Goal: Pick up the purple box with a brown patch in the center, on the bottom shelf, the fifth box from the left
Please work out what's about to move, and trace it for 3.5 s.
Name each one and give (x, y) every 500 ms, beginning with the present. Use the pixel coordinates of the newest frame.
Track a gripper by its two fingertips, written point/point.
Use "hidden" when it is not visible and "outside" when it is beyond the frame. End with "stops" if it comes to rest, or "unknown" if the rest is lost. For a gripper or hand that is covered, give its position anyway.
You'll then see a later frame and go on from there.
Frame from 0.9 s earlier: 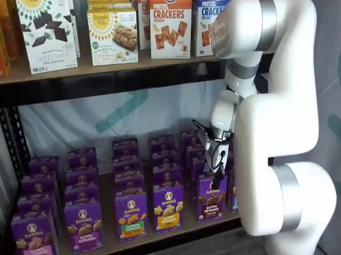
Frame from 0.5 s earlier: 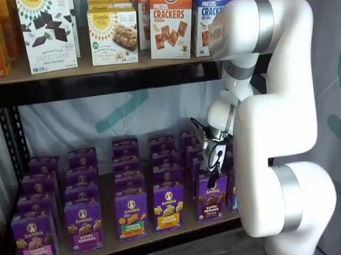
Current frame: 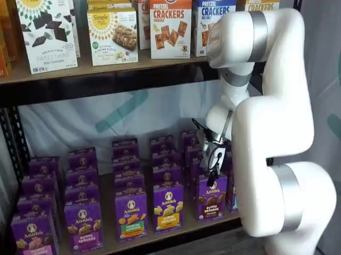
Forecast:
robot gripper: (209, 186)/(204, 173) (210, 188)/(205, 175) (210, 190)/(205, 177) (210, 191)/(206, 179) (210, 191)/(207, 184) stops

